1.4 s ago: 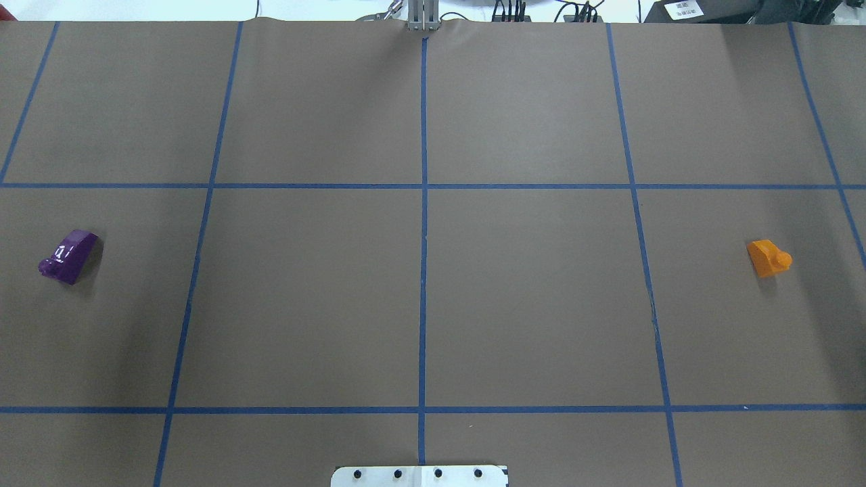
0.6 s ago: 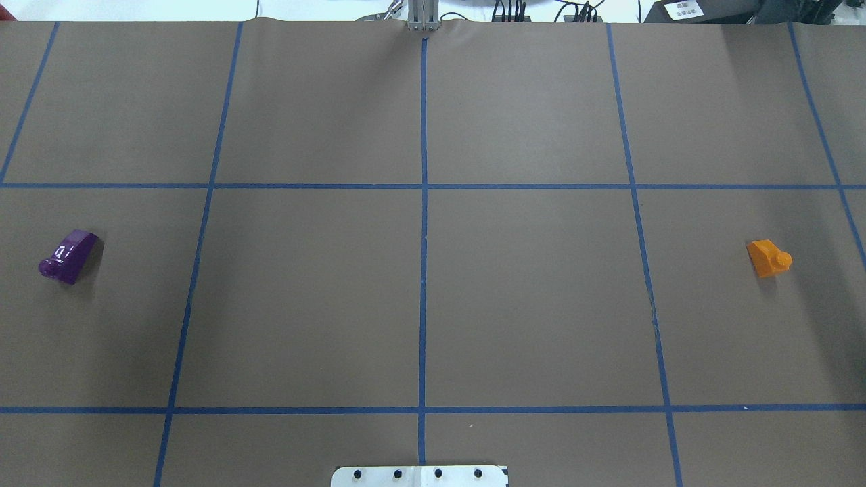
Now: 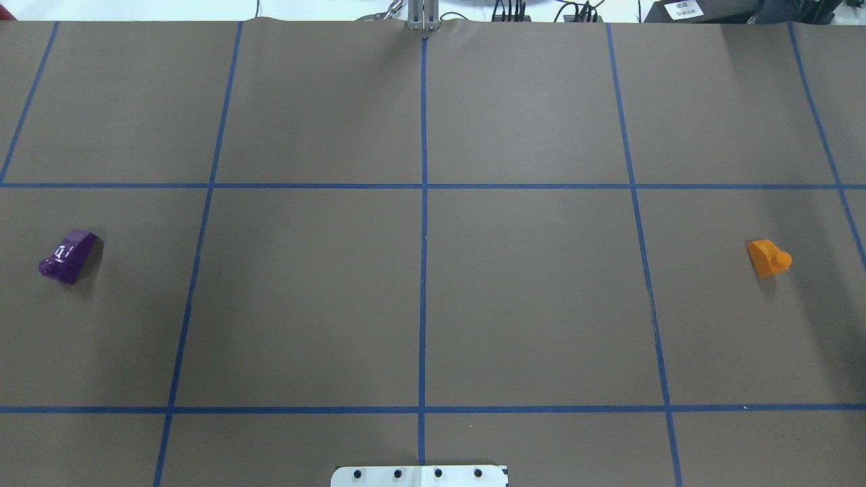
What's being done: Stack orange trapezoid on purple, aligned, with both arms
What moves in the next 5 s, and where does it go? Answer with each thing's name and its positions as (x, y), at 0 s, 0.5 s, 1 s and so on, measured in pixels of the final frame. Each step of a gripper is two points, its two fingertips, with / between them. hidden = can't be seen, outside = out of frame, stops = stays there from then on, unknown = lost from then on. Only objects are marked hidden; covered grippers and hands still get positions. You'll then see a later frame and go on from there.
purple trapezoid block: (69, 256) (69, 256) (69, 256) (69, 256) (75, 258) (101, 241) (208, 207) (349, 203) (405, 210) (410, 217) (416, 224)
robot's left gripper: outside (20, 228)/(66, 243) (36, 239)/(81, 254) (47, 248)/(91, 263) (62, 258)/(86, 267) (88, 253)/(105, 258) (192, 206)/(211, 208) (358, 206)/(379, 206) (407, 216)/(426, 217) (406, 226)/(426, 227) (396, 207)/(444, 210)

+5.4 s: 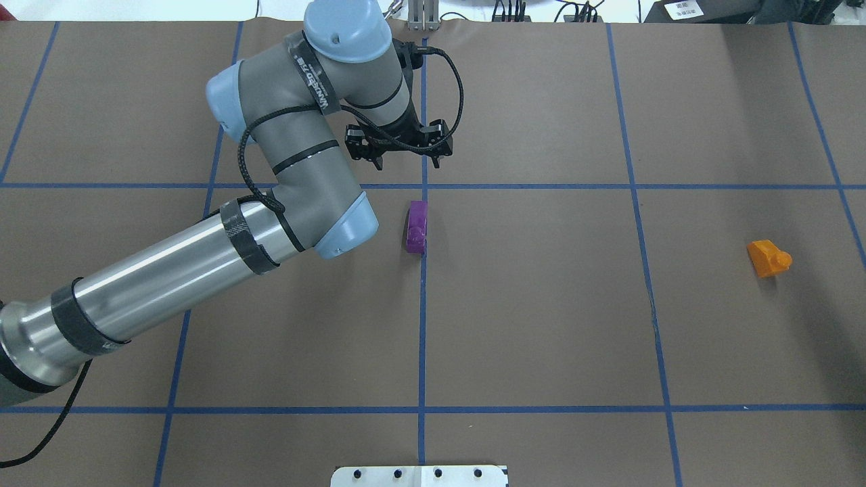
orange trapezoid block: (769, 258) (769, 258) (769, 258) (769, 258) (768, 257) (732, 224) (696, 191) (546, 172) (429, 181) (397, 196) (408, 203)
robot's left gripper: (382, 164)/(434, 163) (323, 127)/(381, 128) (244, 113)/(304, 122) (214, 109)/(275, 119) (206, 106)/(267, 116) (191, 97)/(252, 110) (87, 81)/(145, 105) outside/(34, 121) outside outside outside
robot's right gripper: outside (785, 236)/(834, 236) (758, 257)/(806, 254) (749, 264)/(793, 261) (753, 267)/(784, 265) (760, 260)/(777, 260) (682, 196)/(702, 197) (515, 170)/(535, 176) (412, 185)/(432, 191) (382, 203)/(401, 208) (405, 210)/(423, 213)

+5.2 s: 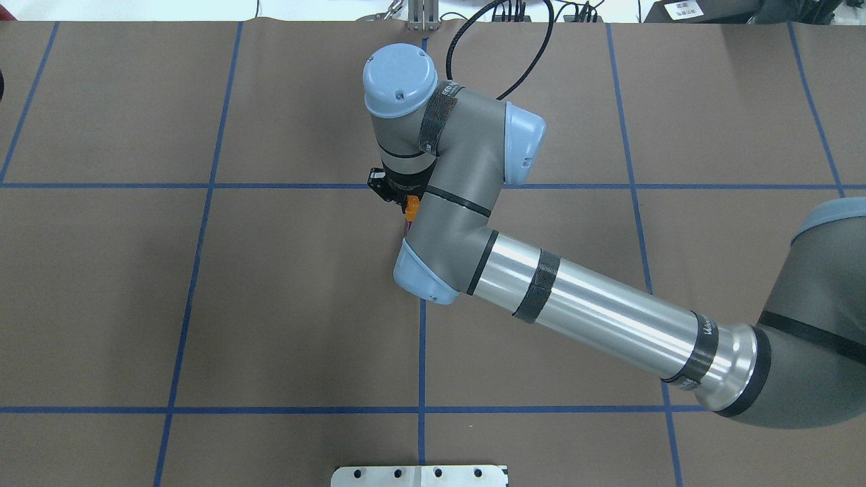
robot's right gripper: (408, 211)/(427, 214) (411, 216)/(429, 218) (409, 219)/(427, 221) (410, 225)/(428, 227) (409, 226)/(427, 228) (404, 224)/(423, 227) (406, 228)/(424, 230) (409, 226)/(428, 228) (409, 230)/(427, 232) (407, 230)/(425, 233) (393, 221)/(433, 227)

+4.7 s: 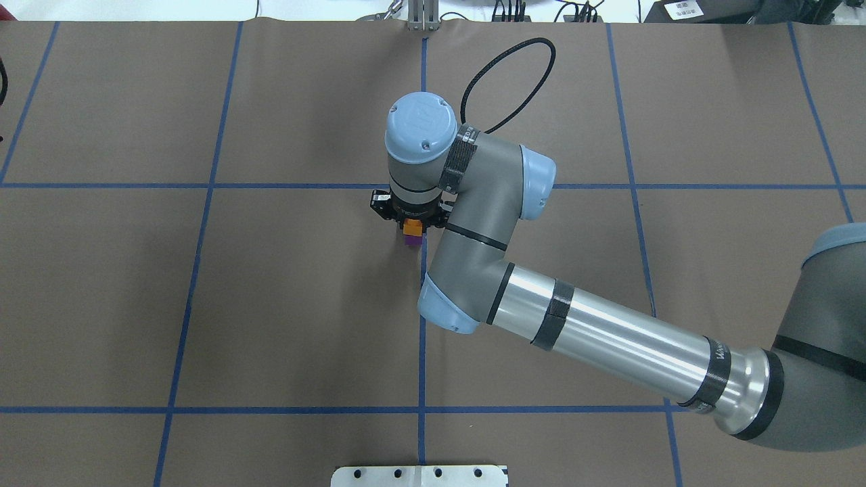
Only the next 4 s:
robot's right gripper: (404, 226)/(424, 229) (389, 217)/(438, 224) (429, 153)/(482, 165) (636, 113)/(692, 114) outside outside outside outside outside

